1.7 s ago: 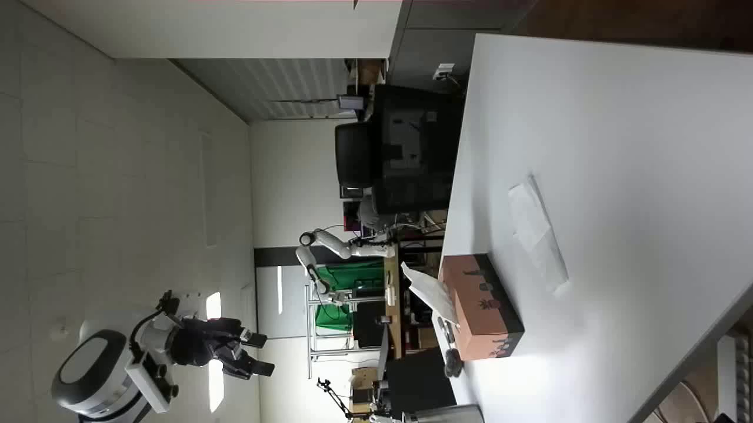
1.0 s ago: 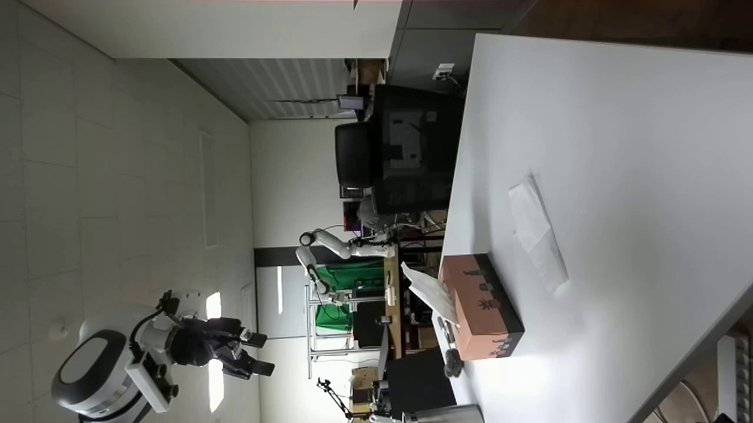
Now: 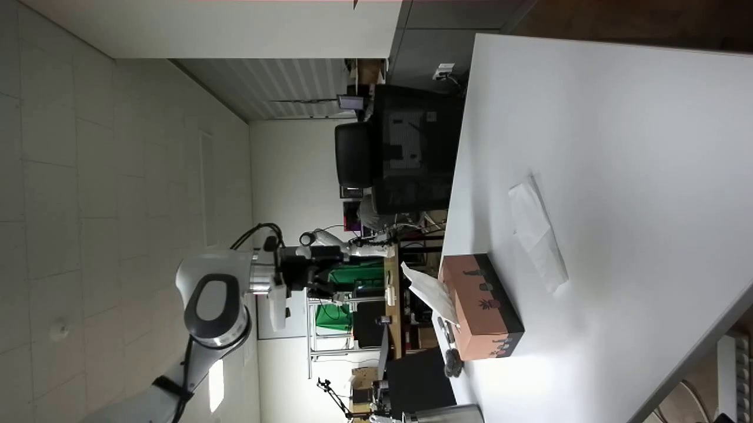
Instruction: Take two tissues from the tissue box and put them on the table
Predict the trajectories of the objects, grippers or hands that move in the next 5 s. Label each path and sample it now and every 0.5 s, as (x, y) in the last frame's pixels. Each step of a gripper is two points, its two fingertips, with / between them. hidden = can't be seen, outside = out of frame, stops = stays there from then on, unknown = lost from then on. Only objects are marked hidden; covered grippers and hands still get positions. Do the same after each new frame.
white tissue: (433, 294) (435, 295) (438, 296) (437, 293) (433, 288) (428, 267) (423, 239) (422, 213) (474, 206) (525, 198) (556, 193)
black robot gripper: (351, 267)/(354, 288) (381, 266)/(381, 286) (412, 266)/(408, 285) (422, 267)/(417, 282) (418, 271)/(415, 277) (403, 254)/(401, 258) (385, 230)/(384, 234) (370, 208)/(369, 211) (395, 201)/(393, 210) (419, 194)/(417, 208) (432, 211)/(428, 228)

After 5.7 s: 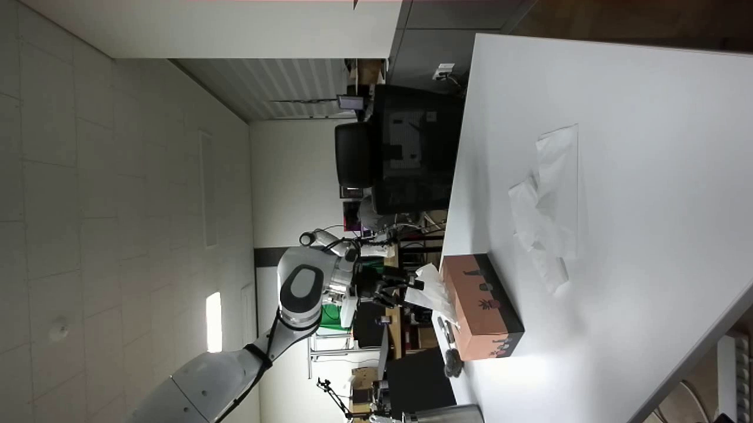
white tissue: (432, 293) (438, 293) (439, 292) (436, 288) (426, 261) (420, 235) (471, 219) (523, 203) (518, 205) (516, 202) (536, 179)
black robot gripper: (424, 286)/(414, 308) (434, 297)/(431, 308) (432, 292)/(431, 297) (424, 286)/(423, 290) (396, 257)/(395, 261) (372, 228)/(372, 234) (418, 211)/(416, 217) (463, 195)/(461, 200) (446, 208)/(446, 220) (420, 224)/(421, 245) (383, 244)/(383, 271)

